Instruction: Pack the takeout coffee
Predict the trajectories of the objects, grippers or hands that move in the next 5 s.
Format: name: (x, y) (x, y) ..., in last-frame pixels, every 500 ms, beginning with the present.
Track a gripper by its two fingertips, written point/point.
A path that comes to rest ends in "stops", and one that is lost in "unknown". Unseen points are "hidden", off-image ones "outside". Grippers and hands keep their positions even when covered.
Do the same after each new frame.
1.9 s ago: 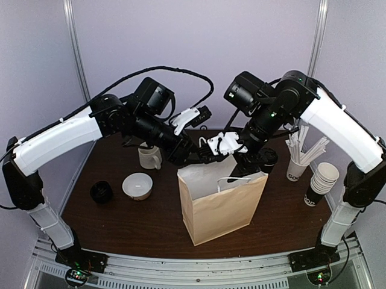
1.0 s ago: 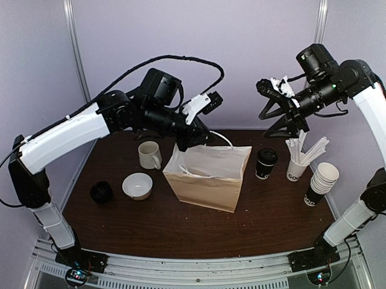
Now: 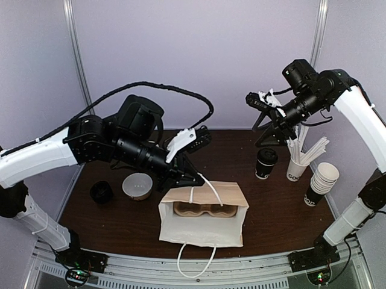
brown paper bag: (203, 214) (204, 198) (204, 180) (204, 178) (204, 167) (205, 168) (205, 170) (204, 171) (203, 177) stops
robot's left gripper: (202, 182)/(203, 182) (208, 127)/(208, 128) (199, 121)/(206, 126) (201, 121)/(203, 123) (203, 100)/(203, 101) (203, 103)/(203, 103) (202, 107)/(202, 107) (191, 103)/(204, 112) (153, 96)/(171, 114) (140, 110)/(161, 128) (136, 101)/(158, 118)
robot's right gripper: (257, 145)/(254, 130) (256, 143)/(254, 129) (249, 152)/(244, 134) (216, 163)/(213, 152) (212, 122)/(212, 122) (212, 125)/(212, 125) (211, 128)/(211, 128) (210, 141)/(209, 120) (248, 129)/(250, 111) (260, 137)/(267, 121) (260, 151)/(266, 137)

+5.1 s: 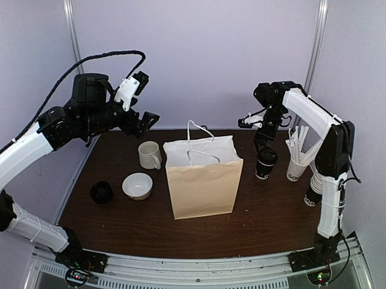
black lidded coffee cup: (265, 163) (265, 163) (265, 163) (265, 161) (265, 156) (264, 151) (264, 138) (260, 120) (244, 120) (227, 137) (216, 148)
robot's left gripper: (136, 101)/(158, 118) (139, 103)/(160, 120) (141, 104)/(162, 121) (142, 105)/(162, 122) (143, 106)/(163, 123) (143, 106)/(163, 124) (153, 115)/(170, 135) (168, 123)/(180, 141) (182, 130)/(190, 143) (185, 139)/(188, 144) (188, 142)/(188, 142)
robot's right gripper: (260, 152)/(266, 137) (265, 155)/(271, 142) (265, 159)/(271, 147) (265, 161)/(271, 149) (265, 162)/(271, 151) (264, 160)/(270, 151) (270, 140)/(276, 129) (279, 116)/(285, 103) (266, 123)/(266, 106) (244, 141)/(244, 123) (230, 150)/(230, 130)

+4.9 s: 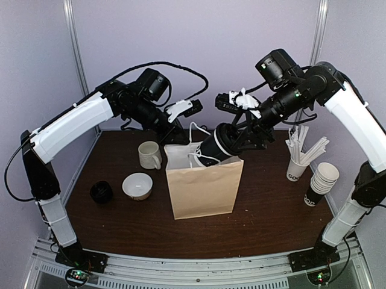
brown paper bag: (203, 178) (203, 178) (205, 183) (208, 194) (212, 207) (214, 212) (215, 211) (216, 212) (216, 213) (215, 210) (215, 201)
cardboard cup carrier: hidden hidden hidden (203, 202) (204, 206) (206, 208) (207, 208) (207, 209) (207, 209) (207, 208) (206, 205)
black lidded coffee cup: (218, 146) (212, 154) (216, 172) (221, 198) (223, 204) (225, 205) (225, 205) (225, 205) (225, 205) (224, 203) (221, 201)
robot's left gripper: (188, 143)/(188, 143) (188, 137)/(188, 137) (182, 132)/(188, 143) (162, 115)/(173, 127) (172, 133)/(183, 142) (181, 145)/(192, 152) (190, 161)/(199, 167) (202, 173)/(209, 179) (202, 178)/(209, 184) stops
robot's right gripper: (233, 149)/(232, 129) (223, 161)/(221, 139) (228, 172)/(224, 149) (236, 204)/(228, 181) (242, 215)/(232, 192) (246, 219)/(236, 198) (242, 214)/(233, 193) (239, 213)/(231, 192) (238, 218)/(230, 197) (235, 211)/(228, 191) (231, 207)/(227, 186)

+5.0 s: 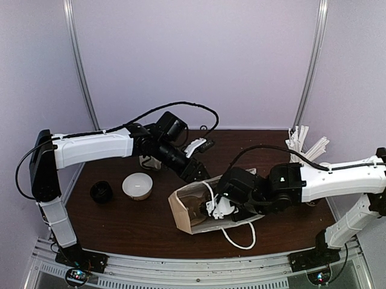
brown paper bag: (215, 202) (212, 194) (208, 187) (206, 182) (205, 183) (206, 185) (206, 185) (206, 185) (206, 184) (208, 188) (210, 189)
robot's left gripper: (205, 178)/(211, 184) (194, 169)/(202, 174) (173, 157)/(183, 163) (167, 158)/(178, 164) (159, 154)/(169, 159) (171, 136)/(178, 143) (180, 150)/(185, 159) (188, 154)/(189, 154) stops
robot's right gripper: (232, 207)/(227, 186) (227, 205)/(223, 184) (223, 197)/(221, 178) (219, 191)/(219, 174) (221, 192)/(220, 175) (220, 194)/(219, 176) (220, 194)/(218, 177) (220, 196)/(218, 178) (220, 196)/(218, 177) (221, 205)/(217, 178) (215, 192)/(212, 164)

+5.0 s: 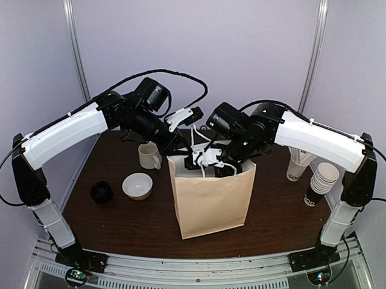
brown paper bag: (210, 189) (199, 186) (200, 162) (204, 167) (215, 187) (218, 202) (213, 186) (208, 175) (202, 166) stops
cardboard cup carrier: hidden hidden (197, 166) (202, 179) (206, 192) (208, 196) (205, 192) hidden hidden hidden hidden
black lidded coffee cup: hidden hidden (209, 151) (214, 167) (222, 188) (225, 195) (222, 188) hidden hidden hidden hidden
robot's left gripper: (191, 152)/(191, 152) (189, 148)/(189, 148) (185, 139)/(185, 139) (186, 143)/(186, 143) (197, 161)/(199, 170) (200, 178)/(203, 192) (194, 162)/(199, 176) (187, 145)/(193, 155) (177, 126)/(187, 138) (145, 104)/(159, 118) (137, 115)/(152, 129)
robot's right gripper: (215, 193)/(212, 166) (213, 184)/(210, 155) (223, 162)/(220, 131) (251, 144)/(253, 121) (251, 147)/(254, 126) (252, 150)/(253, 129) (257, 153)/(259, 132) (257, 153)/(259, 131) (265, 133)/(275, 120) (291, 135)/(300, 130) (295, 141)/(305, 136)

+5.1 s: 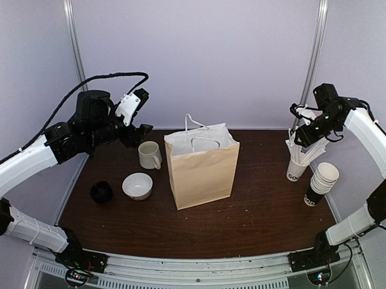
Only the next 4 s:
white paper-wrapped straw: (298, 155) (299, 155) (305, 144) (303, 122) (281, 107) (248, 117) (222, 134) hidden hidden
robot's left gripper: (136, 114)/(151, 127) (136, 114)/(152, 127) (136, 113)/(152, 127) (134, 113)/(150, 128) (128, 109)/(144, 124) (127, 110)/(144, 125) (128, 110)/(145, 125) (130, 111)/(146, 126) (119, 108)/(141, 123)
robot's right gripper: (296, 142)/(305, 137) (301, 140)/(302, 139) (311, 124)/(311, 124) (323, 101)/(323, 101) (296, 78)/(296, 78) (271, 87)/(271, 87) (218, 116)/(218, 116) (214, 121)/(221, 108) (278, 107)/(296, 98)

